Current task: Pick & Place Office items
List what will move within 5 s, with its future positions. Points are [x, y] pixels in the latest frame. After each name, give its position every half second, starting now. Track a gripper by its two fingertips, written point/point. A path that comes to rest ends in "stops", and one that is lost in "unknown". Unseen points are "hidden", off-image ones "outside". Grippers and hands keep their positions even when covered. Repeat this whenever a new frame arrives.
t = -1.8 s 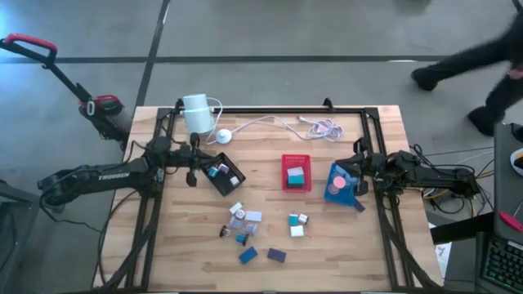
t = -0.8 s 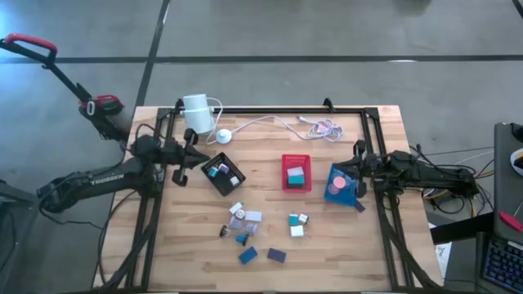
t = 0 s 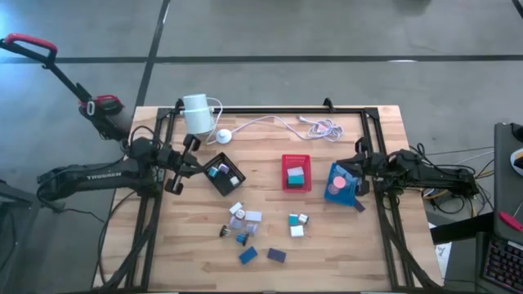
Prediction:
robot's left gripper: [206, 170]/[206, 171] [217, 161]/[217, 162] [225, 172]/[225, 172] [235, 188]/[234, 189] [243, 193]/[243, 193] [256, 196]/[256, 196] [267, 198]/[267, 198] [278, 200]/[278, 201] [289, 204]/[289, 204] [289, 205]/[289, 205] [281, 202]/[281, 202]

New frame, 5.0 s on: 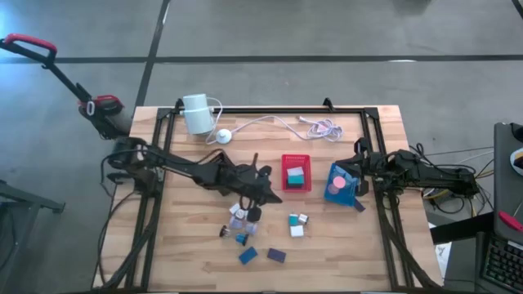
robot's left gripper: [281, 202]/[281, 202] [263, 193]/[263, 194] [248, 189]/[248, 189] [243, 183]/[243, 183] [242, 186]/[242, 186] [236, 202]/[236, 203] [228, 216]/[225, 224] [223, 228]/[219, 240] [227, 230]/[223, 241] [230, 232]/[226, 243] [230, 228]/[227, 239]

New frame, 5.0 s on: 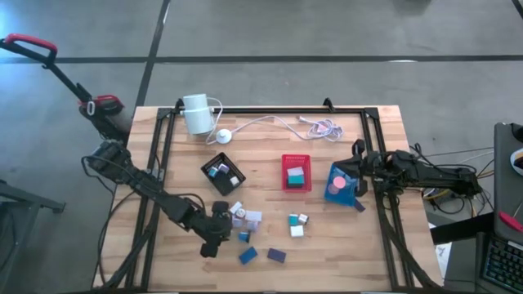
dark-capped hourglass with blue sand: [237, 234] [235, 235] [234, 229] [224, 219] [213, 208] [205, 199] [206, 199] [207, 197] [207, 196] [210, 192] [215, 184]
pale lavender eraser: [253, 216] [253, 216] [253, 216] [261, 217] [268, 218] [274, 218] stops
pink and white sharpener: [241, 213] [241, 213] [241, 213] [247, 211] [253, 208] [257, 207] stops
small white charger: [236, 207] [236, 207] [236, 207] [242, 200] [248, 192] [253, 186] stops
robot's left gripper: [230, 228]/[227, 239] [229, 230]/[226, 239] [230, 225]/[227, 233] [219, 204]/[217, 213] [211, 200]/[211, 200] [198, 200]/[200, 205] [194, 191]/[205, 206] [196, 195]/[207, 211] [199, 200]/[203, 207] [206, 200]/[209, 208] [211, 193]/[210, 203]
robot's right gripper: [333, 164]/[333, 164] [333, 164]/[333, 164] [333, 164]/[333, 164] [333, 160]/[333, 160] [316, 166]/[316, 156] [306, 171]/[307, 156] [312, 168]/[312, 165] [313, 167]/[313, 167] [312, 167]/[312, 167] [312, 167]/[312, 167] [308, 168]/[308, 168]

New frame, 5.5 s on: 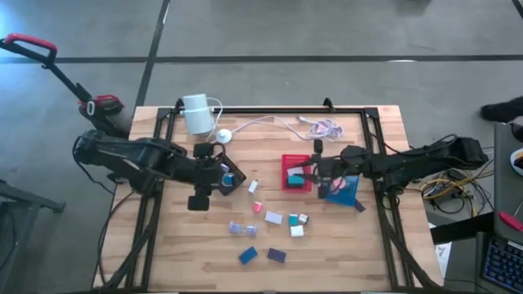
dark-capped hourglass with blue sand: [219, 177] [235, 192] [239, 185] [239, 185] [239, 185] [239, 184] [239, 183] [240, 183] [251, 180] [277, 174] [304, 171]
red and black vacuum cleaner: [88, 100] [88, 100] [88, 100] [88, 100] [88, 100] [88, 100] [88, 100] [82, 103] [63, 108] [35, 107] hidden
robot's left gripper: [221, 174]/[220, 185] [232, 188]/[230, 199] [235, 180]/[233, 191] [235, 180]/[233, 191] [235, 179]/[233, 190] [235, 179]/[233, 190] [234, 178]/[233, 188] [235, 178]/[233, 188] [224, 170]/[220, 195] [215, 169]/[212, 187] [216, 164]/[217, 164]
robot's right gripper: [293, 173]/[292, 167] [273, 186]/[270, 164] [253, 196]/[248, 173] [243, 195]/[239, 174] [243, 192]/[240, 180] [243, 195]/[239, 179] [242, 192]/[239, 179] [243, 190]/[241, 178] [250, 189]/[248, 177] [284, 182]/[282, 168] [309, 174]/[308, 161]

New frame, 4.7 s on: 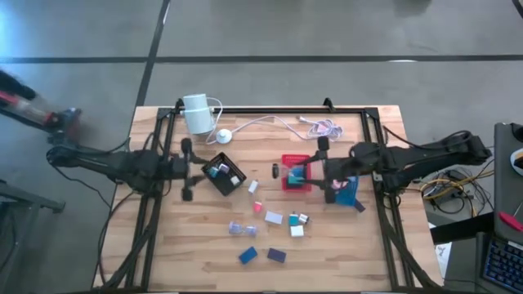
dark-capped hourglass with blue sand: [288, 171] [315, 171] [338, 175] [349, 181] [350, 181] [350, 180] hidden hidden hidden hidden hidden
robot's right gripper: [297, 180]/[295, 166] [316, 173]/[315, 160] [344, 183]/[346, 172] [354, 194]/[357, 184] [353, 195]/[357, 185] [350, 194]/[354, 184] [350, 192]/[355, 184] [347, 190]/[353, 183] [347, 192]/[352, 184] [344, 193]/[351, 181] [346, 183]/[352, 173]

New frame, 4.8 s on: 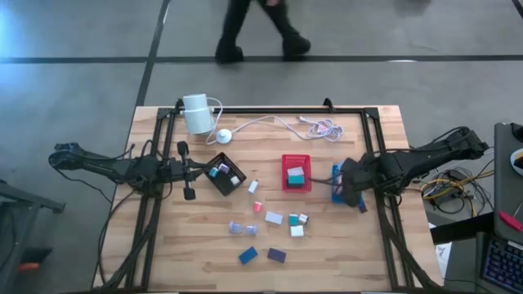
robot's right gripper: [344, 187]/[351, 176] [345, 183]/[350, 175] [341, 201]/[341, 200] [343, 207]/[343, 207] [353, 196]/[353, 196] [337, 204]/[337, 204] [335, 213]/[335, 207] [342, 217]/[334, 201] [349, 211]/[340, 197] [351, 208]/[341, 193] [351, 205]/[342, 192]

